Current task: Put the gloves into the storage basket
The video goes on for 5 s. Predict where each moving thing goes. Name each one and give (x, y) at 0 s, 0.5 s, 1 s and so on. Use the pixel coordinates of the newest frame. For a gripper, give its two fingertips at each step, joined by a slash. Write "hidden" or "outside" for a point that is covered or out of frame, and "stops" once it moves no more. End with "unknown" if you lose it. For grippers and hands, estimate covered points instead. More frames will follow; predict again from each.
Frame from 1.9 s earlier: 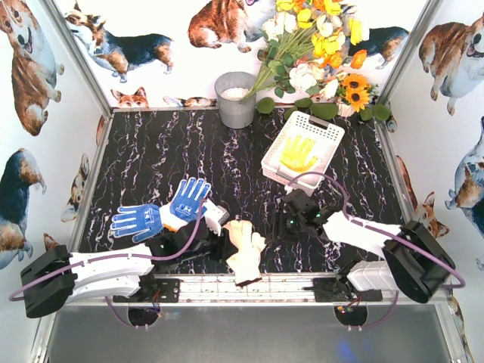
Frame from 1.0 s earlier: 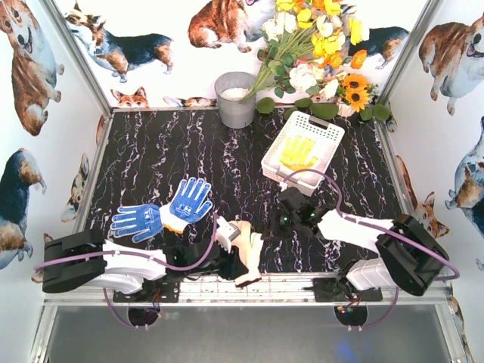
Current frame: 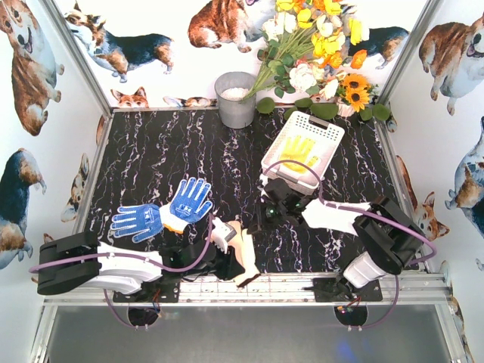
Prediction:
cream rubber gloves: (237, 251) (233, 251) (232, 252) (231, 252) (231, 252) (230, 252) (229, 251) (228, 250) (227, 252) (228, 252) (231, 250)
robot's left gripper: (243, 269)/(245, 270) (240, 266)/(244, 269) (216, 223)/(229, 225) (223, 223)/(228, 223) (228, 223)/(233, 223) (231, 225)/(232, 225) (227, 222)/(227, 222) (221, 224)/(221, 224) (215, 224)/(221, 225) (220, 227)/(225, 228) (230, 260)/(231, 260)
robot's right gripper: (248, 232)/(248, 232) (245, 232)/(246, 232) (244, 224)/(252, 224) (250, 247)/(258, 247) (245, 255)/(254, 255) (245, 255)/(249, 255) (248, 255)/(248, 255) (248, 254)/(248, 254) (246, 253)/(249, 253) (244, 253)/(252, 255) (240, 254)/(248, 256)

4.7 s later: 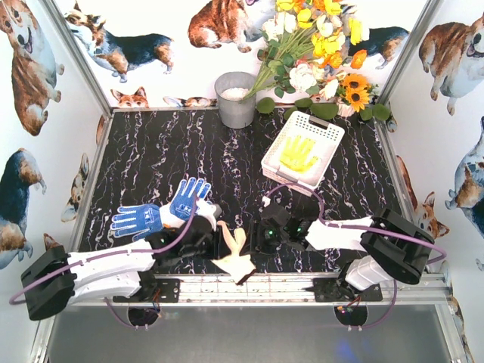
cream rubber gloves: (229, 252) (233, 249) (236, 245) (245, 239) (253, 231) (254, 231) (256, 231) (258, 230) (259, 228) (257, 228) (254, 228)
robot's left gripper: (228, 251)/(231, 252) (232, 260)/(233, 260) (231, 259)/(232, 259) (229, 232)/(240, 233) (235, 246)/(246, 242) (246, 251)/(255, 247) (250, 250)/(258, 246) (250, 249)/(260, 245) (251, 249)/(262, 245) (255, 244)/(265, 241) (252, 236)/(257, 234)
robot's right gripper: (241, 254)/(249, 256) (238, 255)/(246, 257) (239, 260)/(239, 260) (253, 250)/(254, 250) (260, 245)/(260, 245) (260, 245)/(260, 245) (262, 245)/(262, 246) (261, 237)/(261, 237) (261, 236)/(261, 236) (257, 237)/(257, 237) (257, 237)/(257, 237)

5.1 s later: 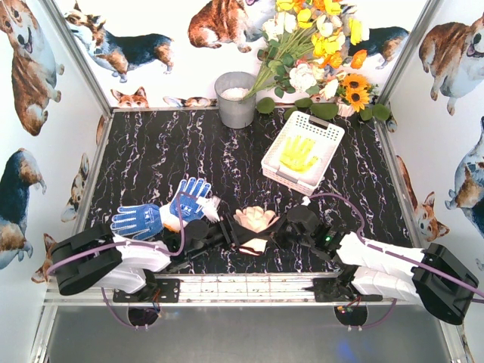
cream rubber gloves: (254, 228) (259, 206) (272, 180) (291, 156) (297, 142) (297, 132) (293, 146) (293, 152) (294, 156) stops
robot's left gripper: (252, 236)/(257, 234) (253, 226)/(253, 226) (265, 176)/(265, 176) (290, 149)/(290, 149) (297, 136)/(297, 136) (294, 128)/(294, 128) (290, 141)/(290, 141) (289, 150)/(289, 150) (287, 155)/(291, 155) (287, 146)/(293, 146) (285, 148)/(292, 149)
robot's right gripper: (257, 237)/(257, 237) (258, 228)/(258, 228) (271, 181)/(271, 181) (295, 156)/(295, 157) (301, 143)/(302, 143) (298, 134)/(298, 134) (294, 147)/(294, 147) (293, 157)/(293, 157) (294, 166)/(294, 166) stops

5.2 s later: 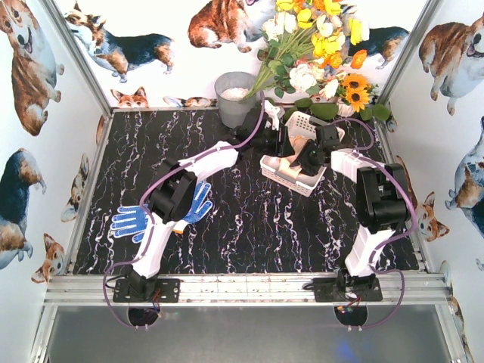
robot's left gripper: (286, 151)/(294, 152) (278, 145)/(287, 147) (271, 149)/(281, 151) (269, 151)/(278, 153) (266, 150)/(276, 152) (253, 153)/(264, 155) (235, 158)/(246, 159) (223, 163)/(234, 163) (195, 188)/(207, 186) (185, 219)/(194, 219) (192, 218)/(195, 218)
robot's right gripper: (292, 165)/(298, 170) (301, 153)/(311, 158) (301, 161)/(306, 163) (302, 168)/(304, 168) (303, 160)/(308, 162) (303, 167)/(304, 167) (298, 162)/(300, 162) (288, 158)/(290, 159) (288, 153)/(293, 155) (294, 163)/(301, 165) (300, 180)/(307, 182)

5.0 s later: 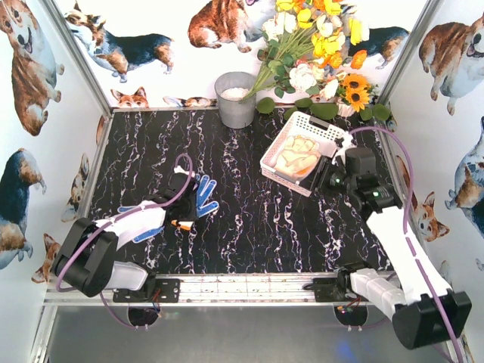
blue dotted work glove: (194, 201) (224, 213) (249, 223) stops
blue dotted work glove: (144, 220) (144, 220) (144, 220) (144, 220) (144, 220) (144, 220) (144, 220) (144, 220) (145, 220) (155, 218) (188, 224)
robot's left gripper: (194, 217)/(196, 217) (233, 230)/(233, 230) (252, 234)/(263, 234) (251, 239)/(254, 239) (252, 246)/(255, 247) (257, 249)/(262, 250) (207, 221)/(226, 220) (164, 215)/(178, 211) (170, 213)/(178, 211) (182, 213)/(182, 213) (213, 226)/(213, 226)
robot's right gripper: (301, 183)/(307, 185) (292, 207)/(297, 210) (280, 230)/(285, 233) (272, 234)/(274, 234) (269, 229)/(269, 229) (269, 223)/(270, 223) (272, 206)/(280, 208) (283, 210)/(292, 212) (284, 213)/(293, 215) (284, 217)/(293, 220) (278, 220)/(286, 223)

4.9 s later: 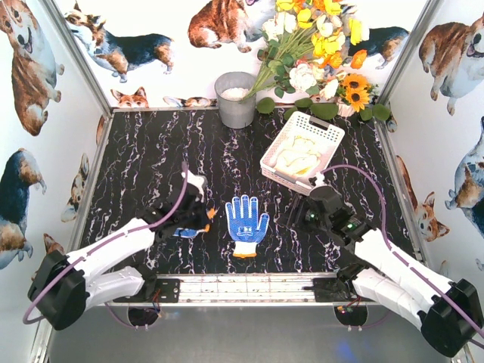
blue dotted work glove: (186, 221) (200, 244) (209, 241) (213, 240) (218, 239) (239, 219) (269, 185) (242, 171) (238, 157) (223, 188) (216, 198)
robot's left gripper: (209, 222)/(209, 222) (224, 258)/(224, 258) (234, 243)/(234, 243) (236, 241)/(236, 241) (239, 238)/(239, 238) (226, 226)/(247, 232) (186, 195)/(210, 192) (159, 197)/(182, 187) (157, 204)/(181, 193) (158, 214)/(180, 202) (177, 217)/(192, 206)
robot's right gripper: (278, 220)/(286, 223) (271, 224)/(279, 226) (246, 231)/(253, 237) (235, 229)/(242, 236) (235, 227)/(244, 233) (243, 224)/(243, 224) (261, 170)/(261, 170) (230, 163)/(231, 163) (235, 145)/(235, 145) (214, 206)/(215, 206) (212, 208)/(221, 204)

